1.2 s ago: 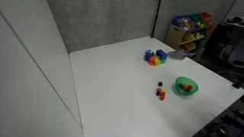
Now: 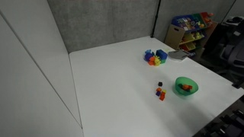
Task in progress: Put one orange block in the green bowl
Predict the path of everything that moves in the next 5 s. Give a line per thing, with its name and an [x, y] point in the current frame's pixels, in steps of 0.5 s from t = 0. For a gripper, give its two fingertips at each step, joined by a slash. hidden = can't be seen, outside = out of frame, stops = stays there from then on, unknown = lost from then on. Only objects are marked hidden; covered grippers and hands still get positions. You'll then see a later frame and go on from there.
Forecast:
gripper: outside/[232, 41] [218, 52]/[207, 56] [200, 67]/[189, 71] [186, 79]/[176, 83] [176, 82]/[166, 86] [169, 84]/[160, 87] [167, 84]/[158, 88] [165, 84]/[156, 88] [164, 85]/[155, 89] [164, 86]/[156, 90] [163, 89]/[158, 92]

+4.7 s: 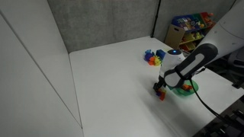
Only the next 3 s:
small orange block: [159, 90] [160, 90] [161, 83] [171, 76] [178, 82] [179, 84] [179, 84]
gripper: [164, 87]/[156, 91] [162, 90]/[158, 92] [162, 83]/[159, 85] [173, 75]/[170, 77] [188, 73]/[183, 75] [197, 67]/[186, 71] [207, 60]/[195, 63]

